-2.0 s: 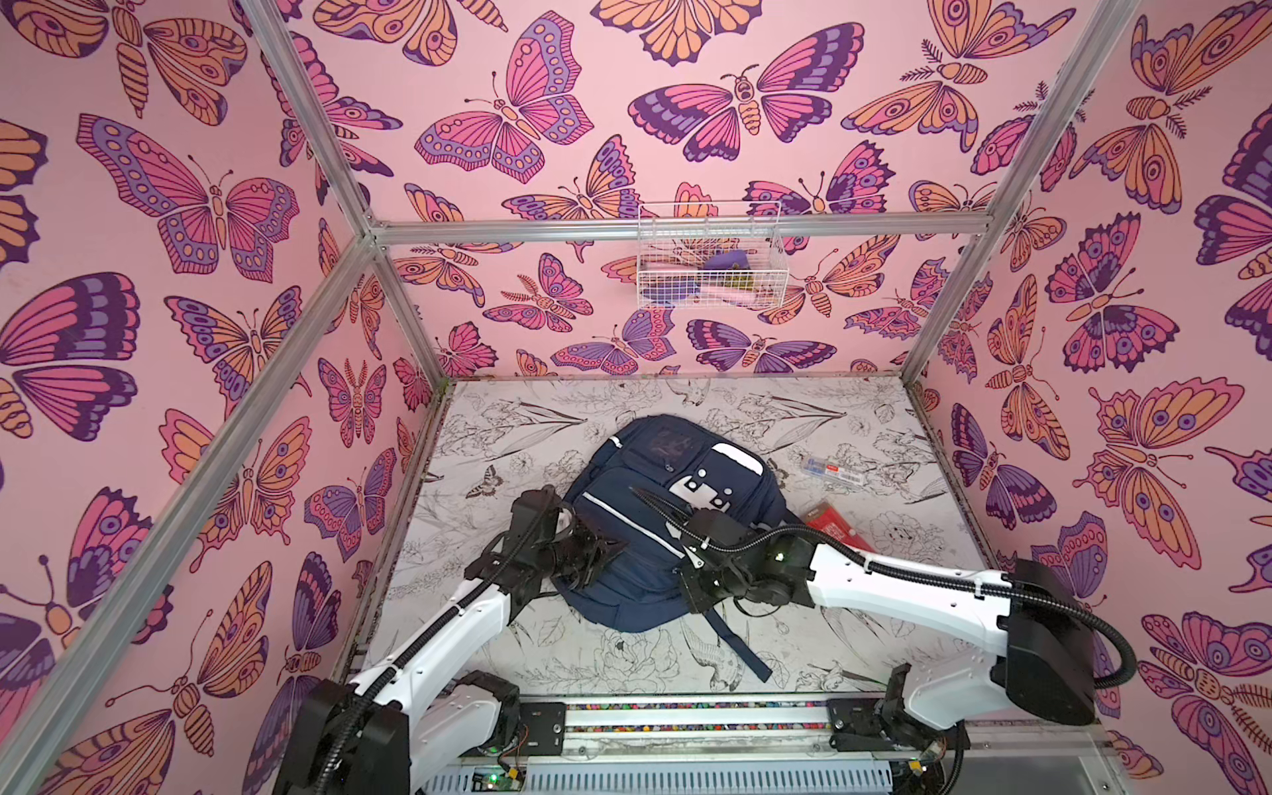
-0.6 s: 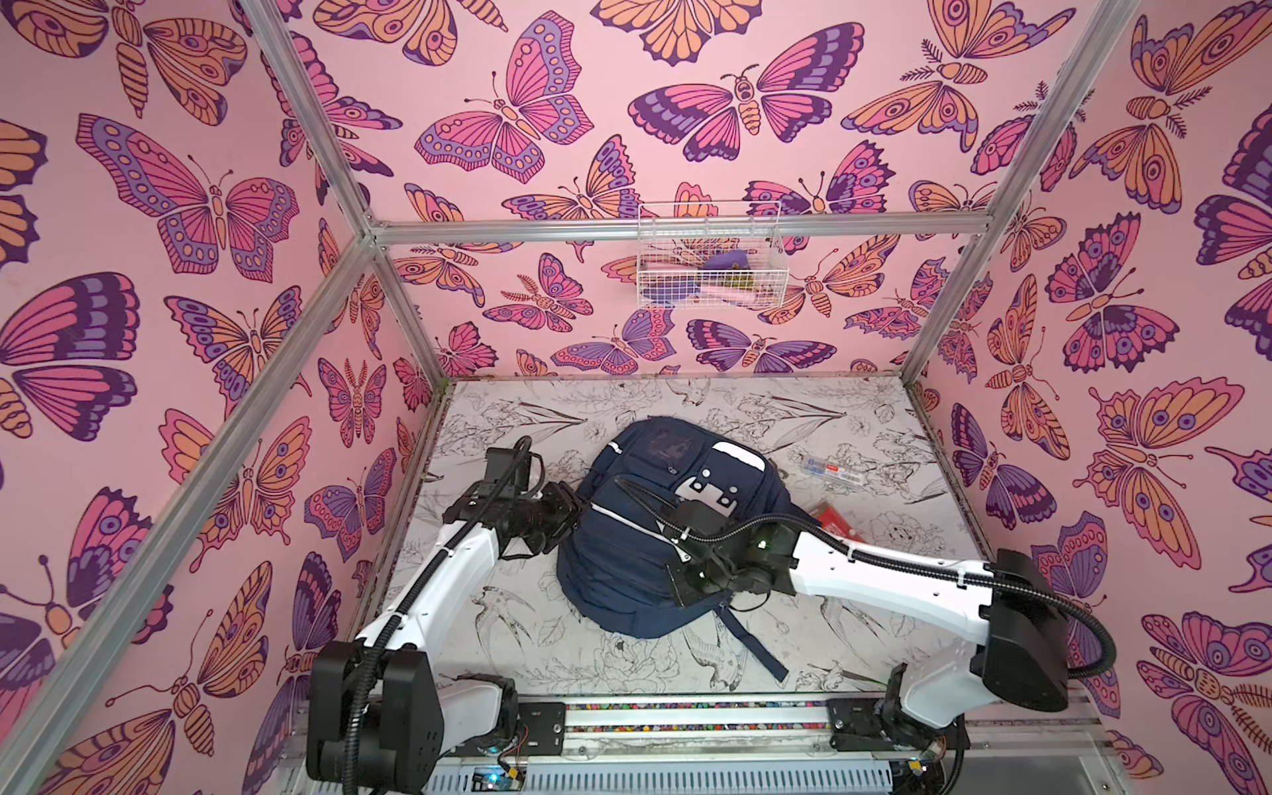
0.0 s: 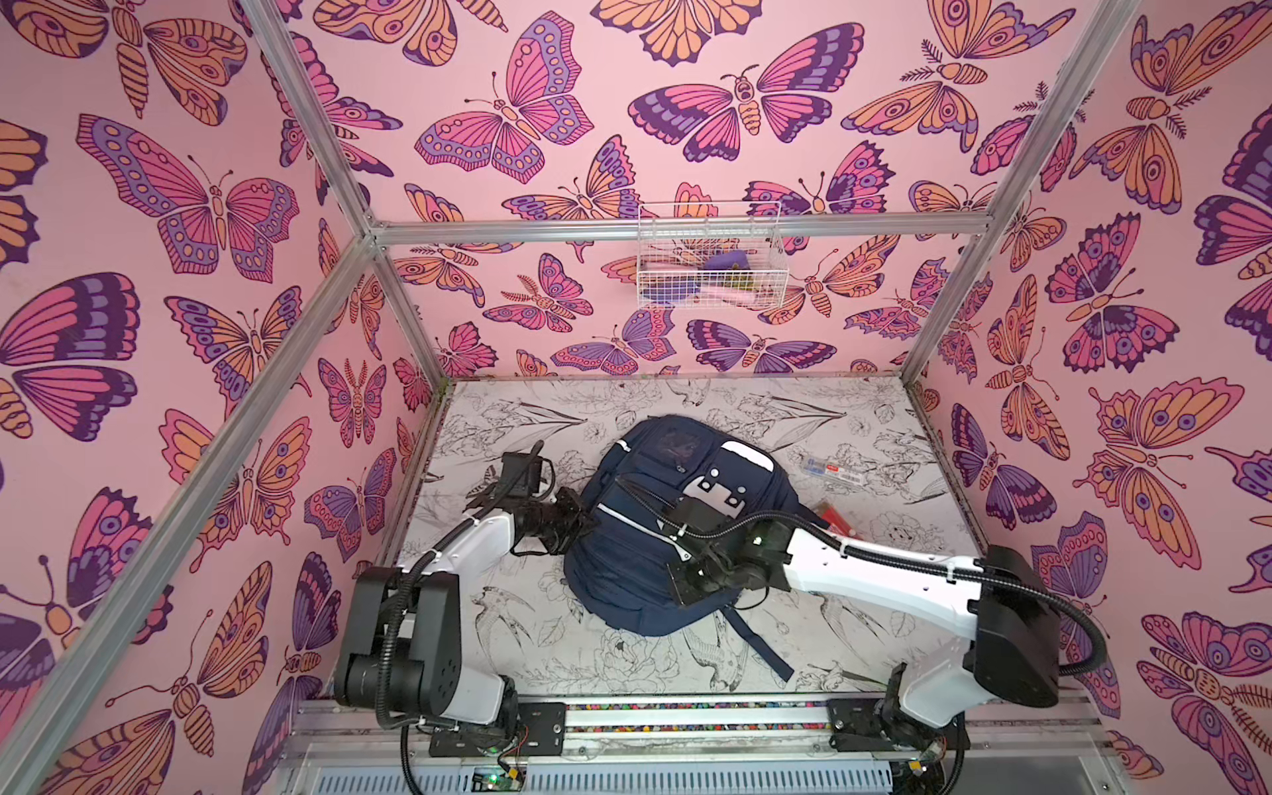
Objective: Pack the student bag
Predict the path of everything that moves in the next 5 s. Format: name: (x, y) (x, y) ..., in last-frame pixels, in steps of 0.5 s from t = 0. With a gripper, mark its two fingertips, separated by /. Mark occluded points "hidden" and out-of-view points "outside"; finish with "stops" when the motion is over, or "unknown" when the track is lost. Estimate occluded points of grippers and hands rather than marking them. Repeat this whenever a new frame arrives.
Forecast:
robot's left gripper: (599, 524)/(599, 524) (597, 529)/(597, 528) (600, 546)/(601, 545) (594, 537)/(608, 517) (612, 540)/(625, 521) (629, 522)/(630, 521) (615, 529)/(616, 527) (603, 536)/(604, 534) (595, 512)/(626, 488) (604, 513)/(654, 524) (629, 537)/(673, 566)
robot's right gripper: (668, 584)/(669, 584) (615, 564)/(616, 563) (641, 562)/(642, 561) (670, 576)/(671, 575) (668, 576)/(669, 575) (667, 573)/(668, 573) (611, 570)/(612, 570) (602, 576)/(622, 569) (670, 556)/(699, 553) (708, 550)/(737, 558) (709, 552)/(724, 559)

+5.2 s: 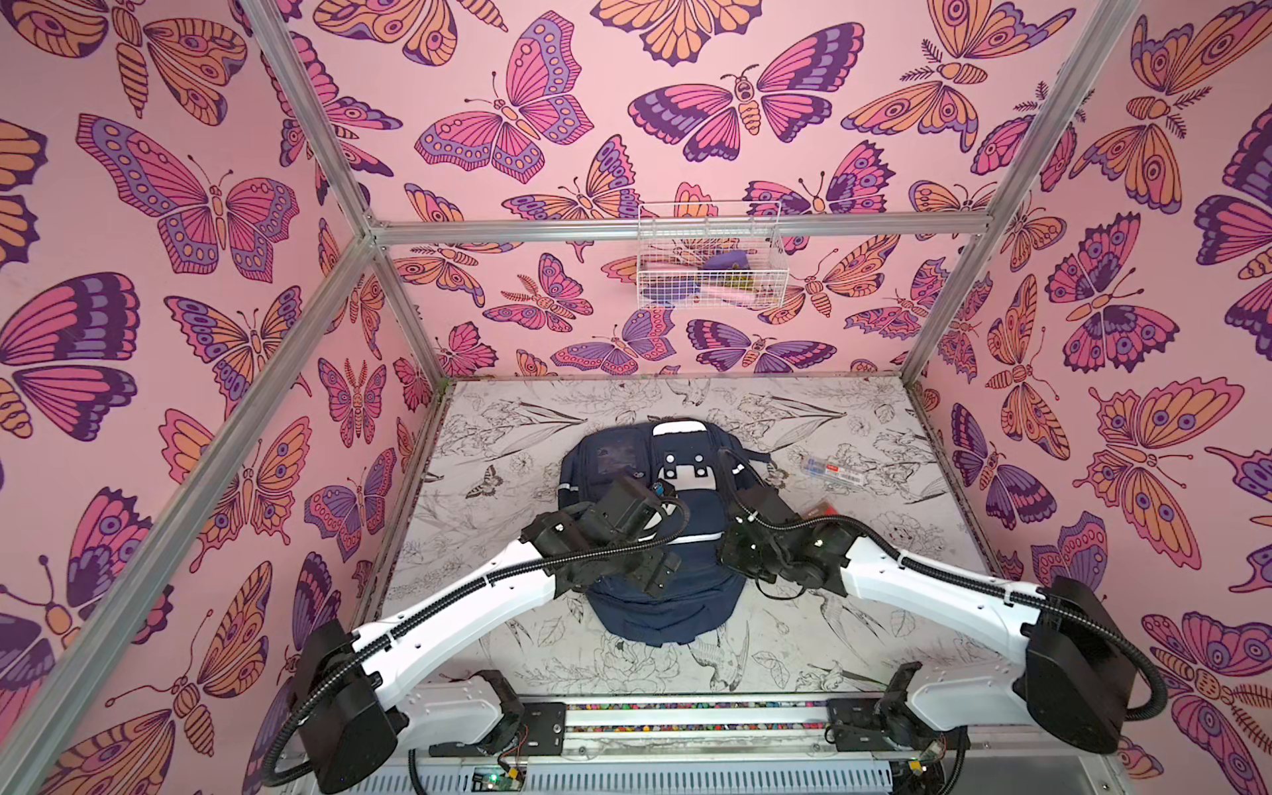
robot's left gripper: (631, 539)/(674, 569) (639, 547)/(678, 584) (636, 531)/(654, 547) (651, 536)/(658, 543) (646, 534)/(668, 555) (654, 534)/(655, 536) (649, 525)/(650, 526) stops
robot's right gripper: (715, 550)/(718, 551) (715, 531)/(717, 532) (713, 526)/(715, 527) (718, 521)/(720, 522) (719, 520)/(721, 522) (720, 511)/(740, 524) (823, 488)/(857, 509) (833, 456)/(868, 476) (824, 433)/(851, 454) (804, 463)/(827, 486) (788, 492)/(819, 509)

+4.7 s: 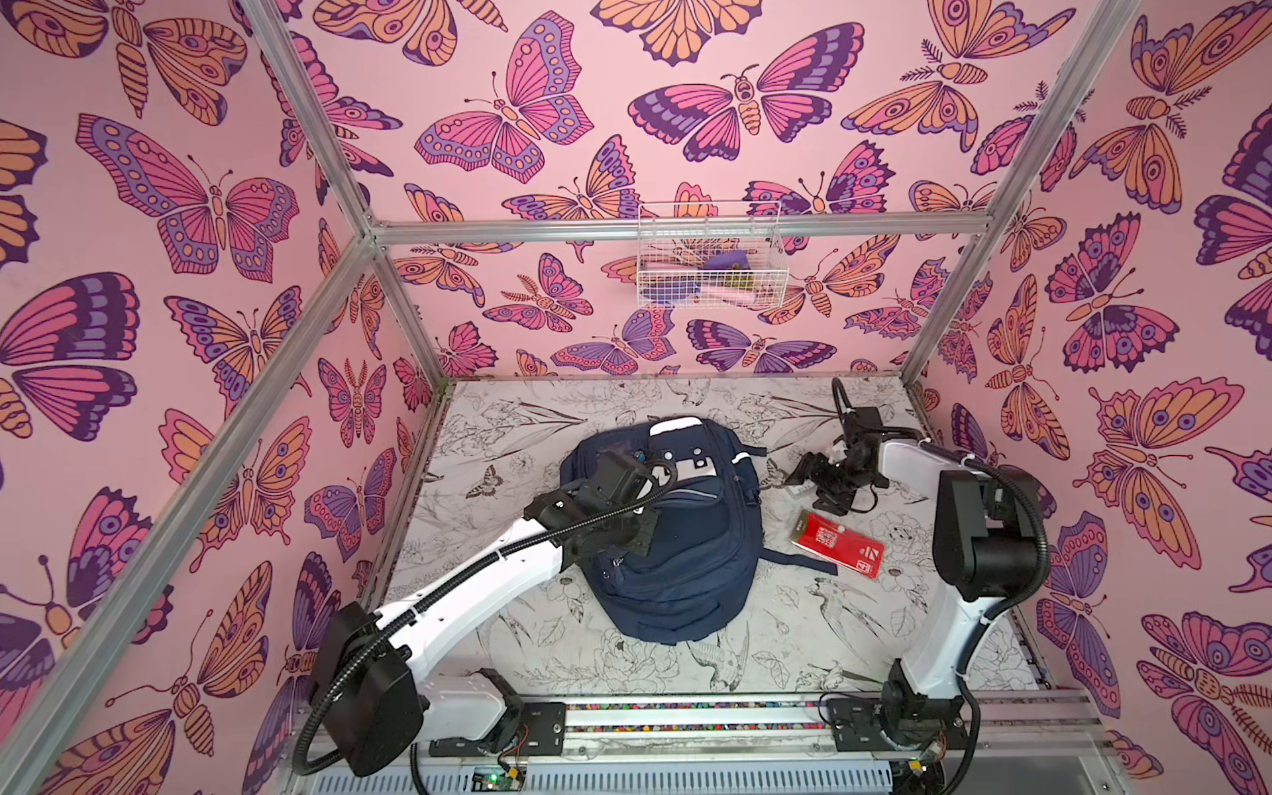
clear plastic stationery case: (821, 479) (815, 478) (812, 480) (818, 486) (825, 492) (824, 496) (809, 506) (739, 543) (697, 553) (675, 542) (670, 539)
robot's right gripper: (786, 479)/(811, 501) (798, 484)/(831, 502) (802, 465)/(829, 481) (813, 473)/(825, 480) (809, 476)/(841, 489) (806, 486)/(827, 496) (804, 490)/(823, 497) (728, 552)/(749, 551) (688, 574)/(709, 575) (659, 525)/(692, 534) (668, 553)/(675, 554)

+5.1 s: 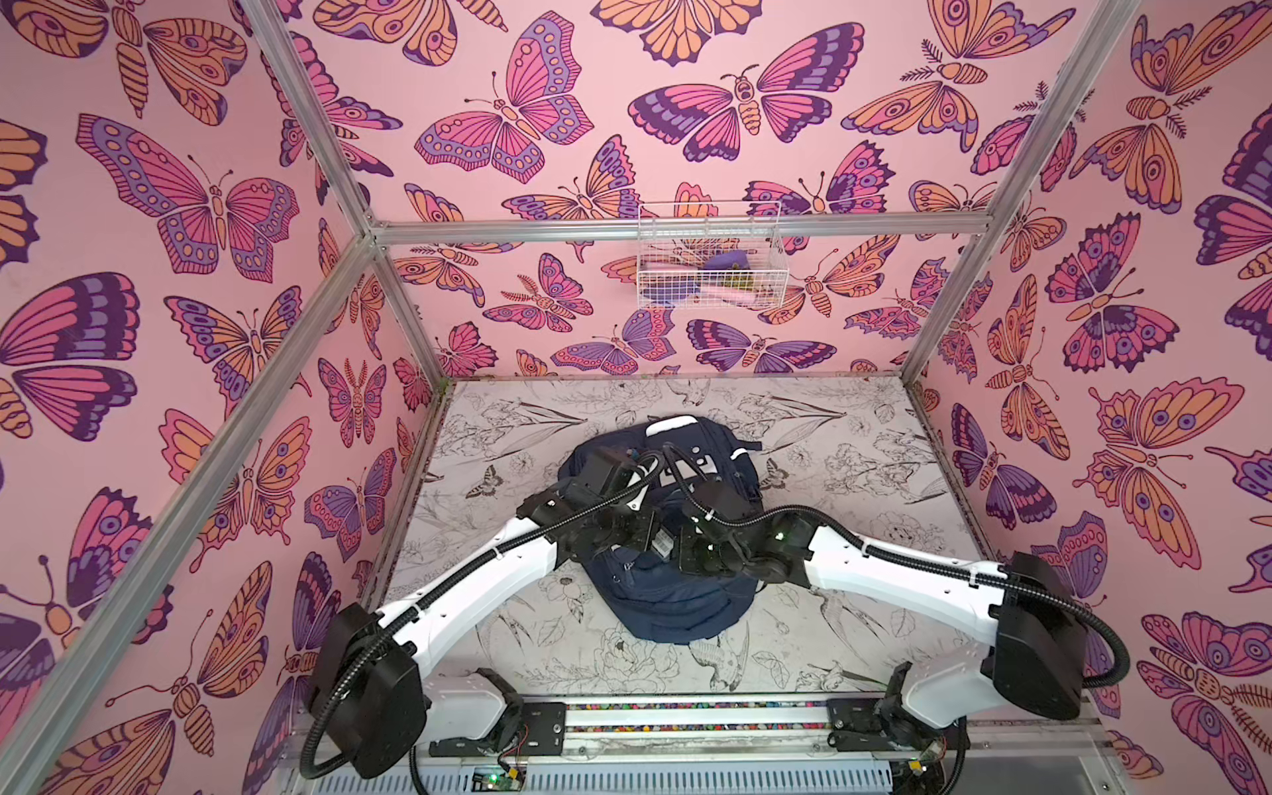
robot's right gripper: (668, 555)/(668, 555) (651, 554)/(652, 554) (708, 530)/(718, 532) (821, 522)/(853, 539) (866, 548)/(889, 574) (839, 526)/(859, 544) (797, 504)/(819, 513) (786, 517)/(802, 521) (819, 573)/(845, 580) (814, 560)/(841, 572) (820, 514)/(842, 522)

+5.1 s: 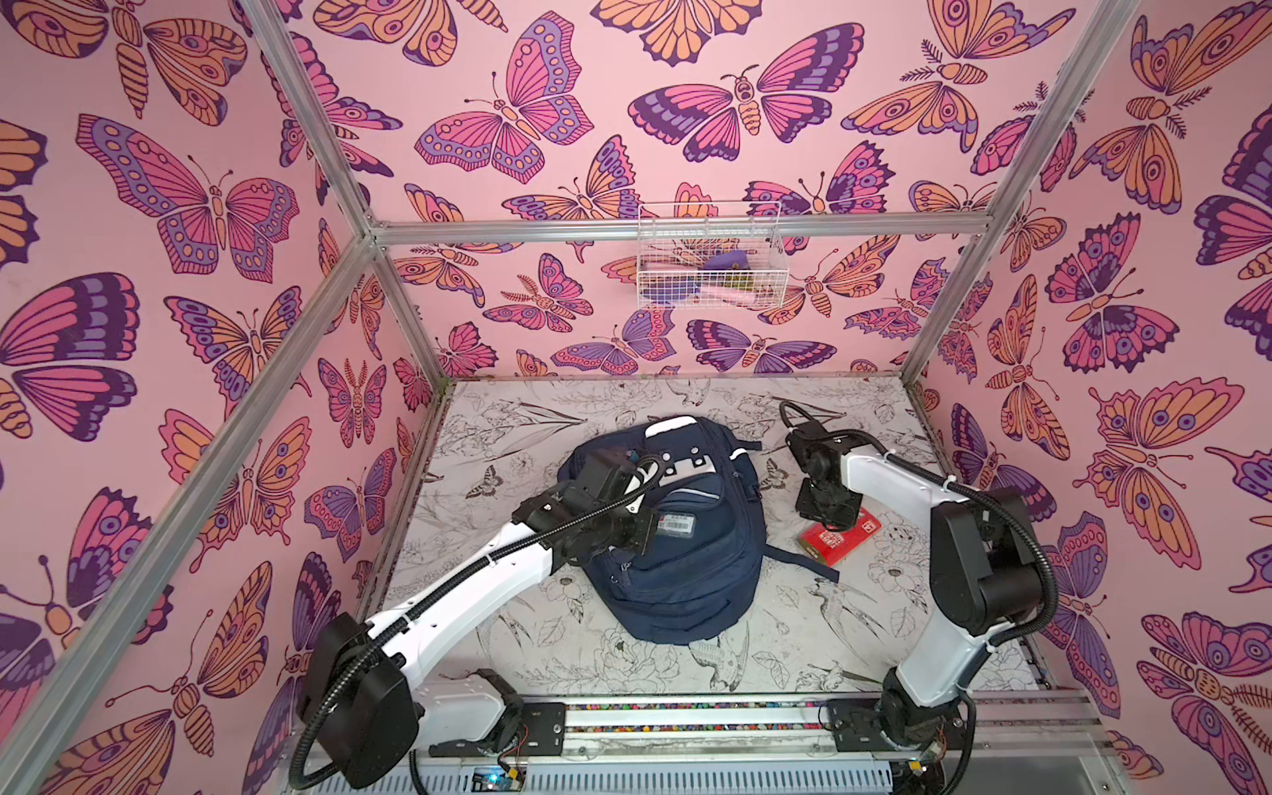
flat red packet: (841, 535) (840, 533) (833, 538) (757, 505) (694, 510) (688, 518) (687, 525) (687, 543) (690, 554) (702, 542) (750, 515)
robot's left gripper: (653, 525)/(655, 526) (653, 525)/(655, 526) (651, 525)/(665, 529) (653, 494)/(682, 489) (674, 499)/(695, 486) (675, 493)/(681, 490) (673, 492)/(673, 492) (679, 515)/(680, 515) (685, 523)/(685, 523) (677, 513)/(688, 511) (661, 512)/(694, 533)
robot's right gripper: (815, 514)/(837, 521) (805, 530)/(814, 533) (815, 530)/(816, 530) (758, 514)/(758, 514) (692, 532)/(693, 532) (674, 542)/(675, 542) (662, 547)/(689, 527) (727, 497)/(746, 488) (711, 515)/(714, 512) (716, 511)/(716, 511) (808, 481)/(810, 482)

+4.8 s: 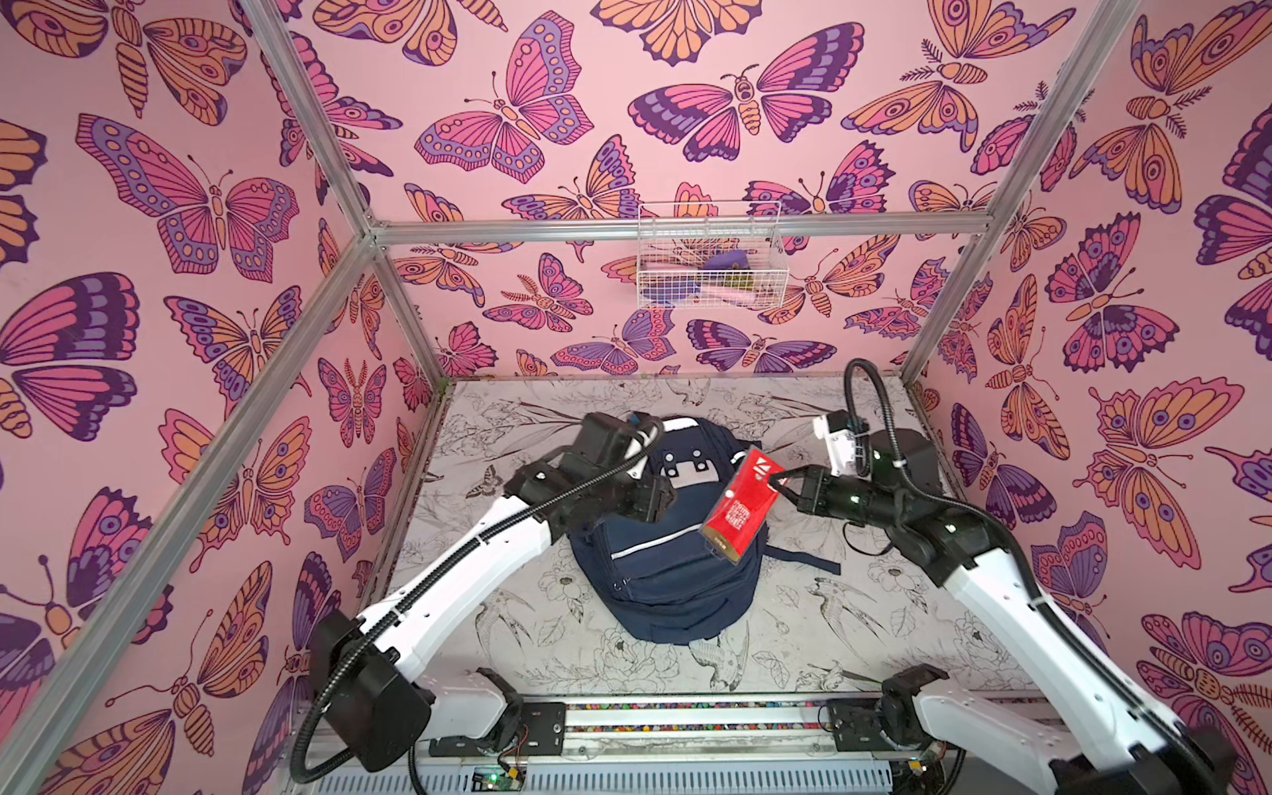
flat red packet: (741, 505) (768, 536) (779, 558) (730, 546) (682, 535) hidden hidden hidden hidden hidden hidden
robot's left gripper: (645, 490)/(676, 498) (667, 533)/(694, 564) (680, 522)/(681, 524) (683, 513)/(684, 514) (683, 516)/(684, 517) (681, 515)/(683, 516) (674, 511)/(686, 518) (649, 498)/(681, 501) (618, 550)/(646, 536) (630, 559)/(640, 549) (635, 550)/(638, 547)
robot's right gripper: (770, 477)/(772, 477) (831, 523)/(832, 524) (813, 547)/(814, 549) (744, 524)/(746, 525) (708, 505)/(709, 507) (689, 493)/(691, 495) (686, 494)/(697, 508) (735, 534)/(761, 543) (644, 588)/(672, 576) (632, 599)/(660, 585) (637, 578)/(654, 571)

